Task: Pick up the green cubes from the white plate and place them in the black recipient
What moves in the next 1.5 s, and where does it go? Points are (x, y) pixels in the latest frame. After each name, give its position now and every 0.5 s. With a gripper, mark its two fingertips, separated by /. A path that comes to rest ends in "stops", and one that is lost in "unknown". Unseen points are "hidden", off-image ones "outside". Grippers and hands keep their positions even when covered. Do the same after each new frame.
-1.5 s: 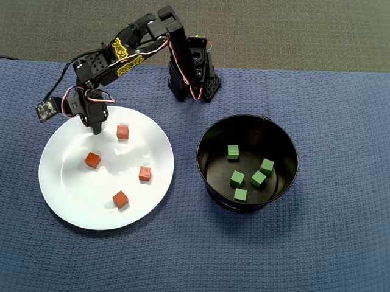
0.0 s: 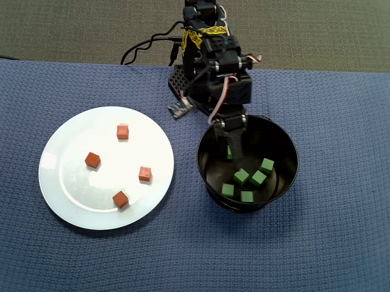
gripper: (223, 154)/(234, 169) (196, 135)/(196, 140) (183, 140)/(183, 144) (182, 140)/(182, 142)

